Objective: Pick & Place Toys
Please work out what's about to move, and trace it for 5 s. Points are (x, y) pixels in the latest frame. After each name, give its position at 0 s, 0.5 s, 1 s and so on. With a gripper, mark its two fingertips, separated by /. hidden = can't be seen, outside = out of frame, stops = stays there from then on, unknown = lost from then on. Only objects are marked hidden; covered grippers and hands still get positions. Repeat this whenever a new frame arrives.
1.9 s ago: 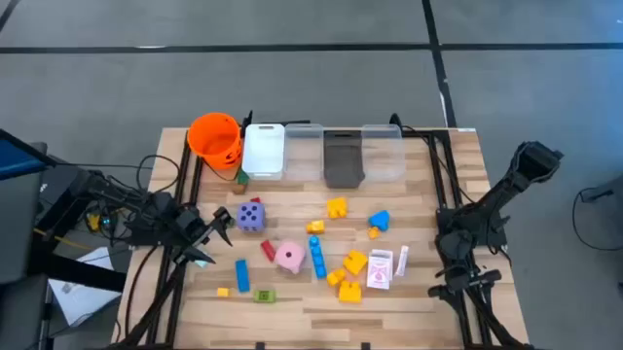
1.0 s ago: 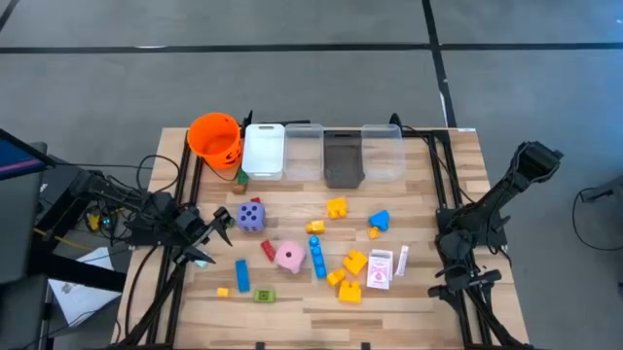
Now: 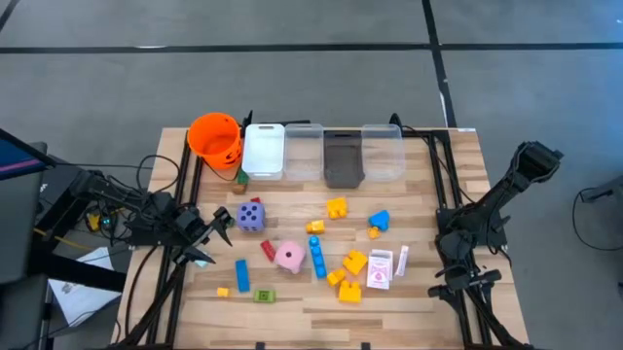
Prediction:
robot's left gripper: (232, 247)/(216, 263) (228, 231)/(213, 250) (235, 234)/(221, 252) (246, 218)/(238, 235) (240, 212)/(231, 230) (239, 207)/(231, 227) (241, 199)/(237, 217) (242, 198)/(238, 216) (240, 189)/(238, 207) (225, 168)/(225, 186) (216, 158)/(217, 175)
robot's right gripper: (493, 318)/(467, 323) (493, 318)/(467, 323) (483, 324)/(454, 325) (403, 293)/(384, 279) (387, 274)/(372, 258) (376, 240)/(367, 221) (355, 211)/(368, 193) (374, 241)/(389, 225) (398, 240)/(419, 234) (390, 257)/(412, 254) (395, 268)/(417, 269)

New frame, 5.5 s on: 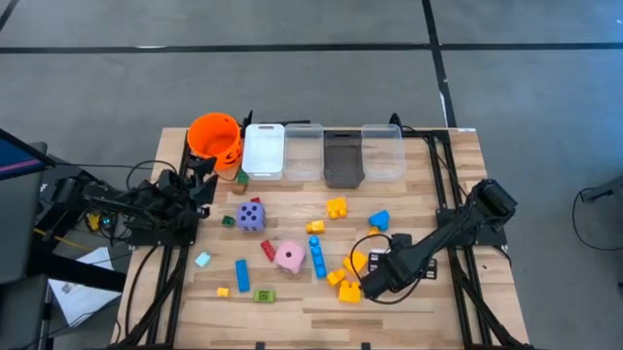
pink playing card box: (379, 272) hidden hidden hidden (371, 290) stops
robot's left gripper: (218, 159)/(219, 176) (222, 160)/(224, 177) (216, 157)/(218, 174) (213, 156)/(214, 173) (218, 158)/(220, 175) (232, 167)/(233, 183) (244, 176)/(244, 191) (250, 183)/(249, 195) stops
robot's right gripper: (392, 263)/(412, 266) (391, 261)/(408, 263) (390, 262)/(406, 265) (394, 264)/(400, 265) (395, 250)/(399, 250) (367, 201)/(371, 201) (377, 143)/(381, 142) (380, 135)/(394, 134) (359, 168)/(377, 160) (352, 232)/(369, 215) (379, 222)/(394, 200)

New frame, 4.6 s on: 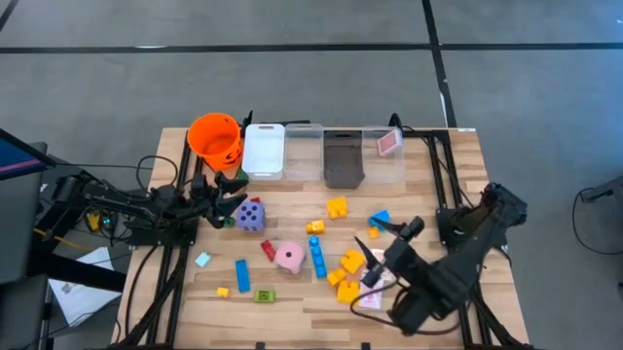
robot's right gripper: (354, 236)/(371, 217) (390, 217)/(402, 196) (386, 241)/(391, 222) (373, 239)/(377, 223) (371, 225)/(376, 210) (377, 217)/(386, 209) (376, 226)/(384, 218) (375, 229)/(382, 218) (371, 228)/(377, 218) stops

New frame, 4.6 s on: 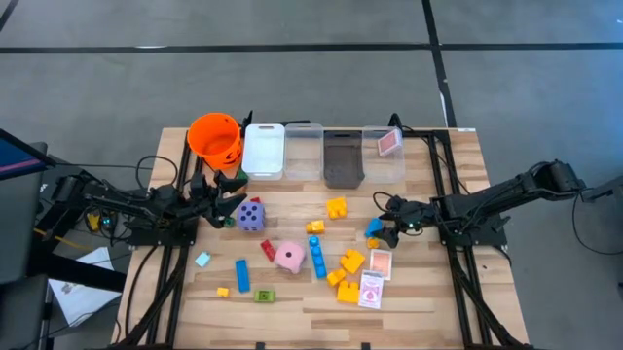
tiny yellow block: (373, 243) (371, 239) (370, 236) (368, 232) (368, 230) (369, 227) (370, 226) (372, 225) (356, 207) (342, 189) (340, 171)
blue sloped block: (375, 227) (374, 225) (374, 223) (374, 221) (373, 217) (373, 214) (372, 209) (371, 204) stops
robot's right gripper: (370, 234)/(379, 218) (371, 233)/(378, 218) (372, 239)/(381, 223) (368, 228)/(379, 213) (369, 222)/(380, 209) (369, 223)/(379, 211) (370, 223)/(378, 213) (371, 221)/(372, 220) (361, 220)/(361, 220) (346, 174)/(346, 174) (344, 155)/(346, 153)

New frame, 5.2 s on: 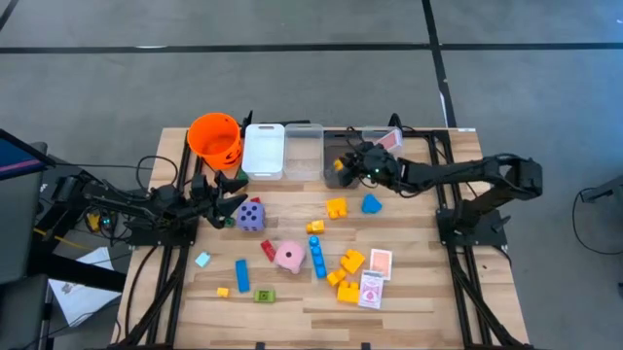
tiny yellow block: (339, 164) (331, 150) (337, 150) stops
long blue studded block: (317, 257) (317, 257) (317, 257) (311, 250) (306, 241) (305, 230) (304, 221) stops
yellow two-stud block: (352, 261) (352, 261) (352, 261) hidden hidden hidden (357, 248) (363, 240) (368, 231) (373, 225) (373, 225)
small yellow block: (336, 277) (336, 277) (336, 277) (336, 277) (336, 277) hidden hidden hidden hidden (357, 228) (357, 228)
robot's left gripper: (249, 182)/(248, 195) (250, 186)/(249, 202) (261, 212)/(261, 216) (261, 211)/(261, 213) (256, 206)/(256, 208) (256, 206)/(256, 208) (257, 206)/(256, 208) (257, 206)/(256, 208) (257, 206)/(256, 208) (257, 206)/(256, 208) (254, 195)/(254, 196)
robot's right gripper: (339, 158)/(345, 154) (325, 197)/(330, 186) (320, 259)/(321, 252) (306, 295)/(306, 295) (310, 280)/(310, 280) (323, 228)/(323, 228) (314, 243)/(314, 243) (330, 266)/(330, 266) (347, 257)/(347, 257) (341, 312)/(341, 312) (344, 305)/(344, 305)

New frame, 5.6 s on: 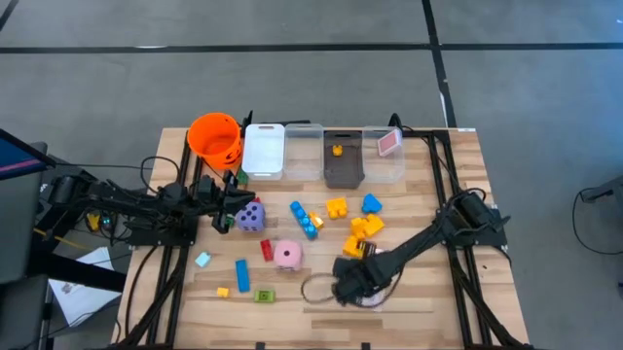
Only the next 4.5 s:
pink playing card box: (371, 290) (375, 291) hidden hidden (376, 287) (385, 273) (391, 262) hidden hidden (402, 262)
orange-backed card deck: (381, 264) (381, 264) (381, 264) (381, 264) (381, 264) (382, 260) (382, 257) (381, 254) (380, 250) hidden
small yellow block: (357, 228) (352, 217) stops
yellow two-stud block: (354, 247) (359, 236) stops
robot's right gripper: (352, 267)/(352, 267) (360, 275)/(360, 275) (355, 302)/(355, 302) (356, 314)/(356, 314) (368, 312)/(368, 312) (382, 286)/(382, 286) (377, 264)/(377, 264) (376, 235)/(376, 235) (341, 245)/(341, 245) (318, 245)/(318, 245)

